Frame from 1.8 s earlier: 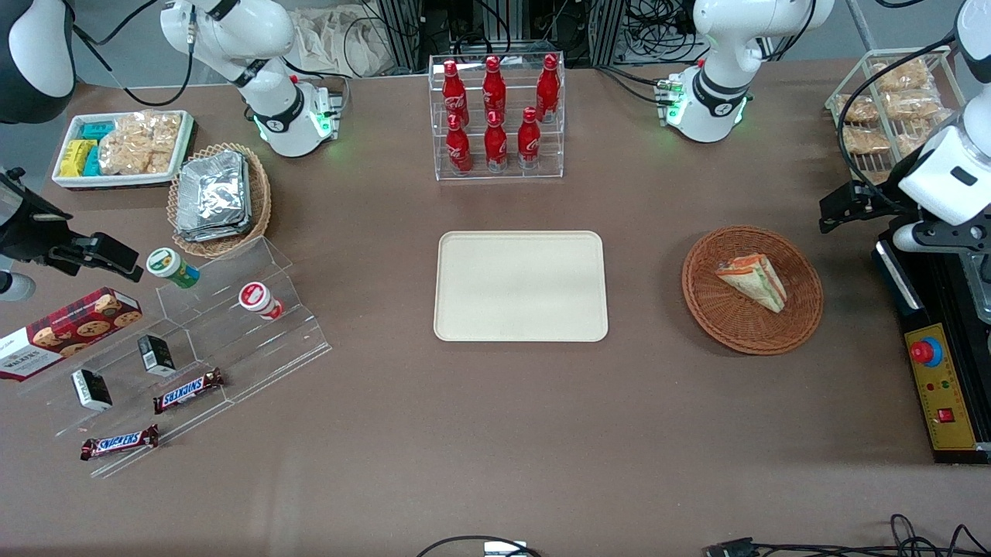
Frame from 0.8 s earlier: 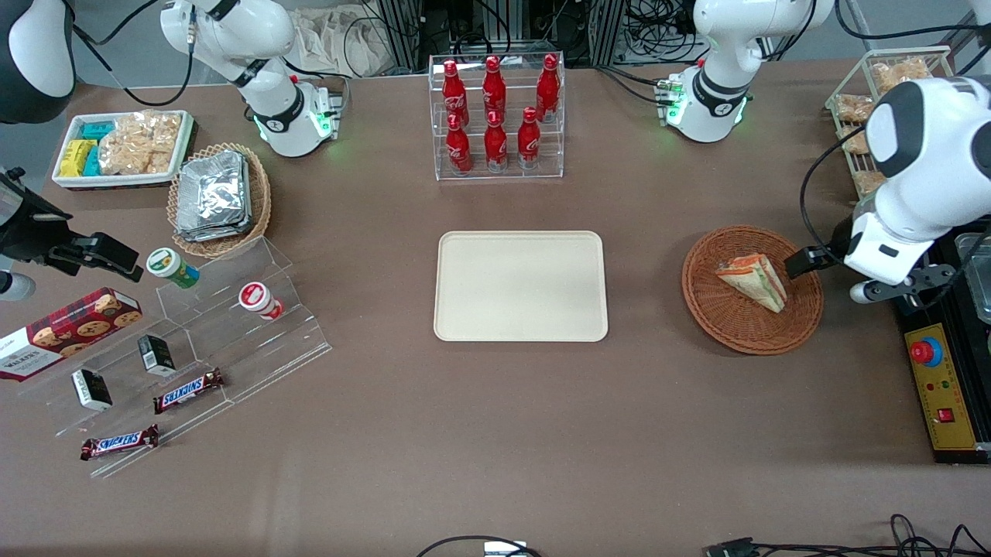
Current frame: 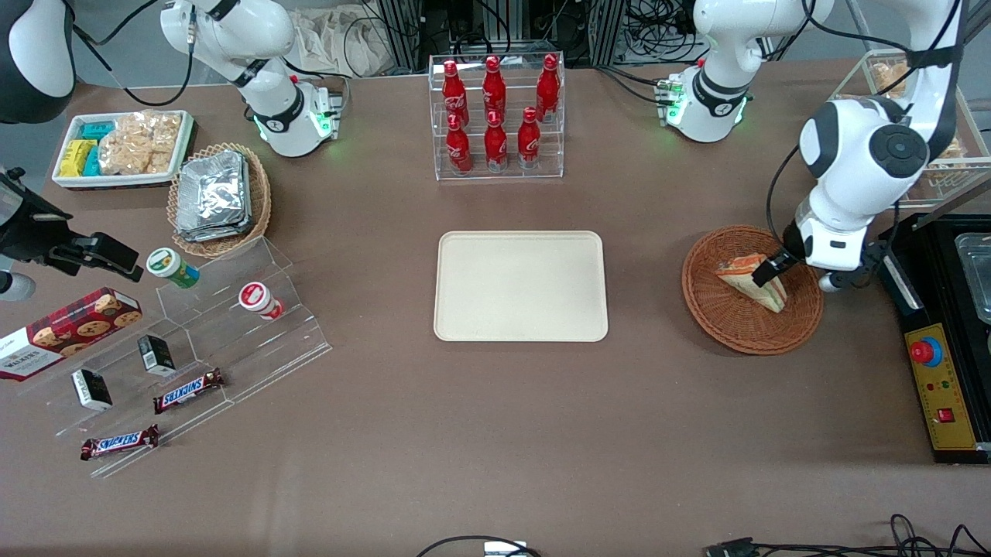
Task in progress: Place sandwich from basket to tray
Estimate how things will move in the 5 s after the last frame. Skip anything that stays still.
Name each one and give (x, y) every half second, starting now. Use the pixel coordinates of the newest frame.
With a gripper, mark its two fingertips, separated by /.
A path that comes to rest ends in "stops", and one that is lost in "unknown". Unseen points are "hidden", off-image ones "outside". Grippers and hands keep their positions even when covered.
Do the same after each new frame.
wrapped triangular sandwich: (754, 280) (754, 280) (754, 280) (754, 280) (757, 281) (762, 283) (759, 288) (757, 293) (720, 295) (670, 296) (628, 294)
gripper: (758, 283)/(791, 259) (746, 280)/(776, 256) (745, 278)/(773, 254) (739, 282)/(765, 259) (747, 277)/(758, 267) (756, 274)/(762, 270) (753, 272)/(760, 270) (757, 274)/(765, 275) (735, 275)/(743, 276) (676, 275)/(684, 276) (623, 267)/(630, 269)

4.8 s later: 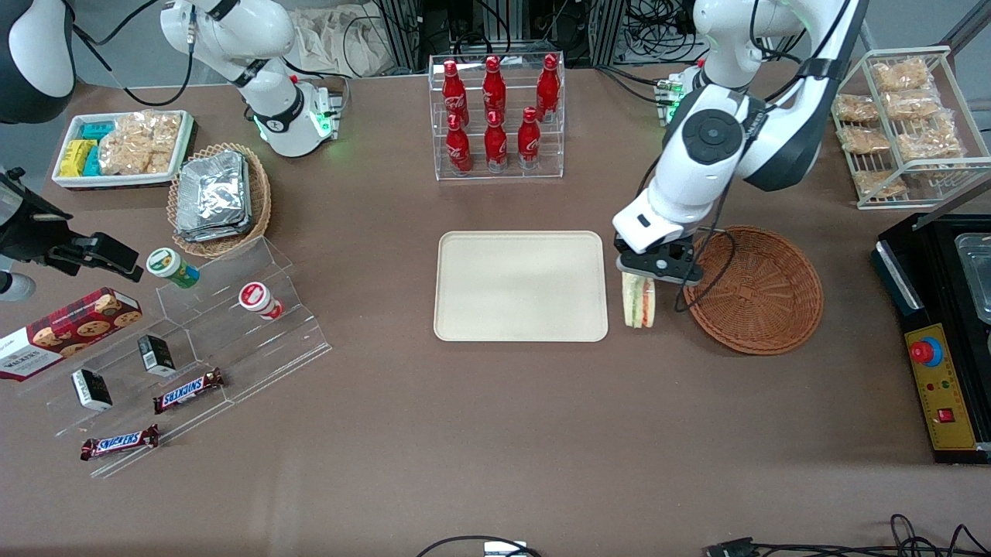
wrapped triangular sandwich: (638, 297) (610, 291) (582, 285) (567, 281) (568, 279) (568, 278) (568, 278) hidden (568, 278) stops
gripper: (636, 269)/(644, 270) (596, 264)/(603, 265) (578, 264)/(584, 266) (565, 260)/(571, 261) (566, 263)/(576, 265) (555, 261)/(584, 267) (550, 278)/(593, 281) (594, 311)/(642, 304) (667, 335)/(717, 319) (723, 327)/(778, 313) (790, 301)/(851, 293)

